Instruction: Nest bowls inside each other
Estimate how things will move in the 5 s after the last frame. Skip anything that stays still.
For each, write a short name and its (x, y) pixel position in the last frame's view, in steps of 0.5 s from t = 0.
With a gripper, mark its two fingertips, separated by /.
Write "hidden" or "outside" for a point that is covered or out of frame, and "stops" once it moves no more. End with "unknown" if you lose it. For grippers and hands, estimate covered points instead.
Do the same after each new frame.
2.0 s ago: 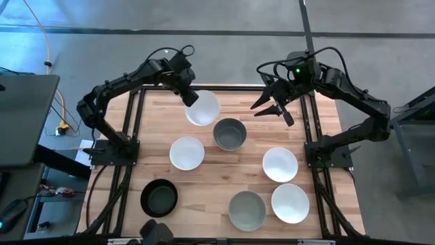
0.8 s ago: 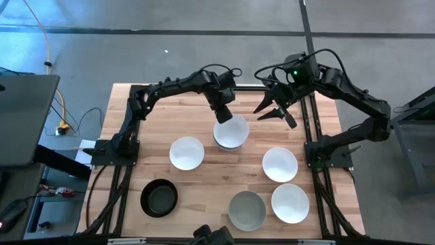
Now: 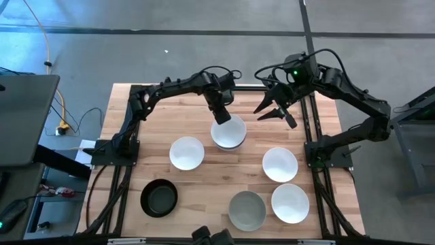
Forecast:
robot's left gripper: (222, 116)/(222, 116) (222, 123)/(222, 123) (225, 115)/(226, 118) (206, 121)/(207, 127) (188, 129)/(187, 136) (185, 133)/(184, 140) (187, 133)/(186, 139) stops
robot's right gripper: (257, 119)/(254, 114) (258, 121)/(255, 115) (259, 122)/(256, 116) (265, 127)/(261, 122) stops

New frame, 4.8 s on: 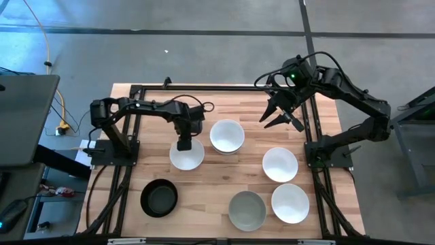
white bowl: (187, 153) (187, 153) (189, 145) (196, 138) (211, 133) (226, 129) (226, 131) (225, 133) stops
robot's left gripper: (189, 136)/(189, 140) (188, 135)/(188, 137) (186, 134)/(186, 134) (195, 117)/(195, 117) (212, 111)/(212, 111) (226, 113)/(226, 113) (227, 117)/(227, 117) (225, 119)/(225, 119) (224, 120)/(224, 121) (225, 115)/(226, 122) (216, 103)/(216, 112)

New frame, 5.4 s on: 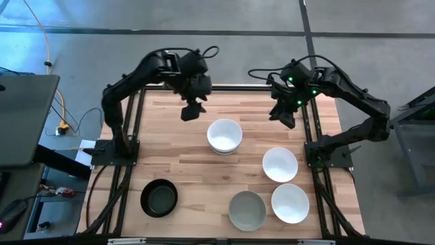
robot's right gripper: (269, 120)/(270, 115) (286, 146)/(287, 142) (288, 147)/(290, 143) (283, 143)/(285, 139) (284, 147)/(285, 143) (287, 151)/(289, 147) (287, 148)/(289, 144) (289, 152)/(291, 148) (285, 152)/(287, 148) (286, 152)/(287, 151) (286, 153)/(286, 153)

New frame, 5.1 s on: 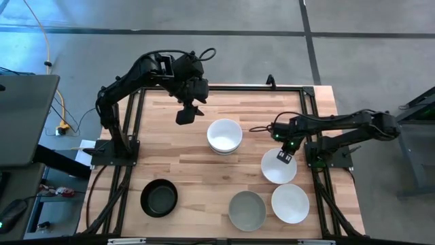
white bowl: (279, 166) (280, 165) (275, 153) (262, 138) (240, 127) (232, 125) (226, 129) (225, 132) (226, 135) (226, 137) (226, 140)
robot's left gripper: (205, 104)/(203, 115) (205, 104)/(203, 115) (204, 101)/(202, 112) (200, 88)/(200, 99) (194, 79)/(197, 90) (164, 78)/(169, 88) (156, 82)/(161, 91) (157, 84)/(163, 93) (157, 84)/(163, 93) (159, 86)/(164, 95) (161, 86)/(166, 95)
robot's right gripper: (286, 153)/(286, 153) (288, 153)/(288, 153) (285, 143)/(285, 143) (274, 126)/(274, 126) (250, 114)/(250, 114) (241, 112)/(241, 112) (236, 117)/(236, 117) (233, 120)/(233, 120) (236, 122)/(236, 122) (235, 125)/(235, 125) (235, 129)/(235, 129)

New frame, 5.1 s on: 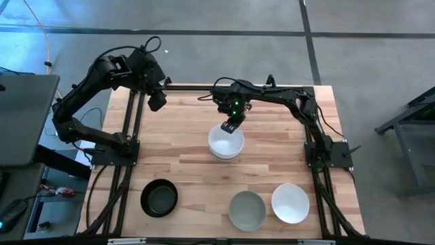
robot's left gripper: (161, 86)/(166, 95) (162, 85)/(167, 94) (161, 92)/(164, 102) (156, 115)/(159, 124) (159, 132)/(159, 141) (160, 151)/(159, 161) (161, 163)/(160, 173) (165, 170)/(163, 180) (167, 173)/(166, 184) (167, 176)/(166, 186) (166, 181)/(166, 181)
robot's right gripper: (235, 129)/(235, 129) (231, 126)/(232, 124) (234, 127)/(238, 121) (227, 121)/(228, 114) (231, 121)/(229, 113) (234, 122)/(231, 115) (250, 113)/(244, 105) (275, 106)/(269, 96) (282, 105)/(276, 95) stops

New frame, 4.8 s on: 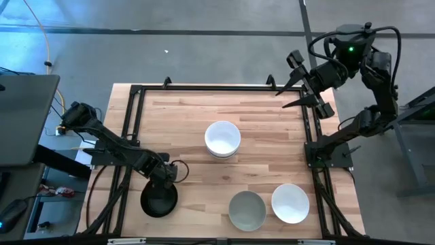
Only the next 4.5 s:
black bowl: (159, 198) (160, 199) (170, 181) (187, 156) (201, 139) (215, 134) (219, 133) (221, 134) (220, 136) (219, 137)
robot's left gripper: (167, 178)/(166, 184) (166, 181)/(166, 181) (175, 164)/(175, 164) (188, 135)/(188, 135) (205, 120)/(205, 120) (218, 117)/(218, 117) (223, 113)/(223, 113) (224, 117)/(224, 117) (221, 120)/(221, 120) (219, 122)/(219, 122)
robot's right gripper: (282, 107)/(276, 96) (280, 107)/(274, 97) (277, 109)/(270, 99) (277, 110)/(271, 100) (278, 112)/(271, 102) (280, 114)/(273, 105) stops

